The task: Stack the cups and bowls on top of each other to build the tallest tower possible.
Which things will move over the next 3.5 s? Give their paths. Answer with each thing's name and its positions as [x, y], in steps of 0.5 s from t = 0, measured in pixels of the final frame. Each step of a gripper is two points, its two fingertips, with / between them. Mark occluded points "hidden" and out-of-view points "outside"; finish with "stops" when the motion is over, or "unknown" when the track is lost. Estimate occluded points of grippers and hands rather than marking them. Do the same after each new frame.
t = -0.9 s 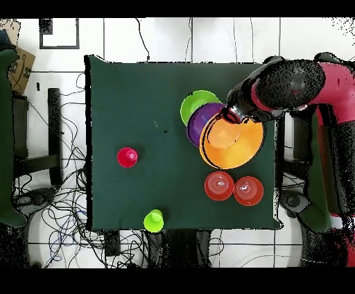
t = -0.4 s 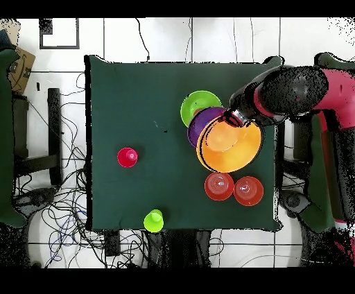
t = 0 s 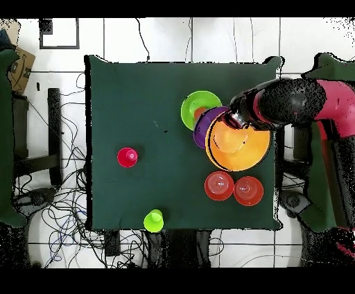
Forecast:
orange bowl: [238, 140] [256, 154] [253, 155] stops
purple bowl: [215, 128] [220, 136] stops
gripper: [222, 117]/[230, 108] [217, 121]/[225, 111] [217, 121]/[225, 111] [214, 121]/[222, 111] [212, 121]/[221, 111] [212, 121]/[220, 111] [213, 122]/[221, 112] [219, 124]/[227, 114]

